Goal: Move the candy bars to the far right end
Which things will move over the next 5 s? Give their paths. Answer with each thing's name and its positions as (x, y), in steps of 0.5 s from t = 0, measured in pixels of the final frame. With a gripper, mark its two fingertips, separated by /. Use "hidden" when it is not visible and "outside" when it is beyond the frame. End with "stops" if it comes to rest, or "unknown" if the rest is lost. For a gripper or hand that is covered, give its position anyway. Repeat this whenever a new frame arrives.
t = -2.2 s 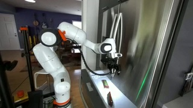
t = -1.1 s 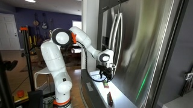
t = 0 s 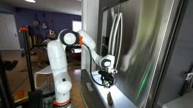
gripper: (109, 88)/(103, 84) (111, 97)/(104, 93) (111, 98)/(104, 94) (111, 98)/(104, 94) (111, 98)/(104, 94) (111, 98)/(104, 94) (111, 98)/(104, 94) (111, 98)/(104, 94) (111, 98)/(104, 94) (112, 98)/(105, 95) (113, 99)/(106, 97)

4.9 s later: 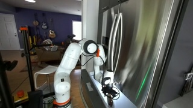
red and yellow candy bar: (110, 99) (110, 100) (110, 101) (111, 101) (112, 100) (112, 98) (111, 102) (109, 105) (108, 107) stops
gripper: (113, 99)/(105, 97) (112, 101)/(107, 100) (111, 102)/(110, 101) (111, 101)/(110, 101) (112, 100)/(111, 99) (111, 98)/(110, 97) (107, 103)/(107, 102) outside/(103, 107) outside outside/(102, 105) (106, 101)/(104, 95)

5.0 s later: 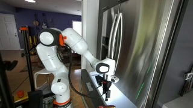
gripper: (106, 101)/(104, 95) (106, 89)/(101, 86) (105, 89)/(101, 85) (107, 86)/(102, 82) (105, 87)/(101, 83) (105, 87)/(101, 83) (104, 86)/(101, 81) (105, 88)/(102, 83) (106, 88)/(103, 83) stops

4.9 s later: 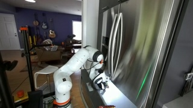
green and red candy bar: (105, 84) (105, 84) (105, 85) (104, 85) (104, 83) (104, 80) (101, 79) (99, 83) (98, 86) (95, 88) (93, 91)
gripper: (106, 87)/(103, 84) (105, 86)/(104, 86) (104, 86)/(104, 86) (103, 87)/(103, 87) (103, 84)/(103, 84) (103, 77)/(103, 77) (101, 75)/(101, 75) (98, 79)/(98, 79) (97, 82)/(97, 82) (91, 86)/(91, 86) (87, 91)/(87, 91)

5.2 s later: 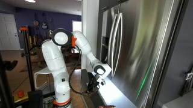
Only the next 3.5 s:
gripper: (86, 93)/(86, 93) (86, 96)/(86, 94) (90, 95)/(88, 89) (97, 88)/(95, 83) (98, 87)/(97, 81) (101, 85)/(98, 79) (106, 82)/(102, 76) (110, 79)/(105, 74)

